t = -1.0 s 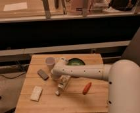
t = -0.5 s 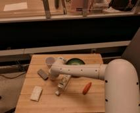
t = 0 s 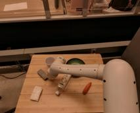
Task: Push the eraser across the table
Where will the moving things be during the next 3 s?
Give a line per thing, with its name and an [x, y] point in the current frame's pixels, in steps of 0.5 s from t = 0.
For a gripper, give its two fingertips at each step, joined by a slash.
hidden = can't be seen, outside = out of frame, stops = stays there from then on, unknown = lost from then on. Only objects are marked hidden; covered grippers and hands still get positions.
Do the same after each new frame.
gray rectangular eraser: [43, 75] [42, 74] [40, 74] [38, 73] [37, 72] stops
robot's right gripper: [50, 77]/[49, 77] [48, 77]/[47, 77] [46, 77]/[46, 76] [45, 76]/[44, 76] [43, 76]/[43, 76] [43, 76]/[43, 76] [47, 76]/[45, 74]

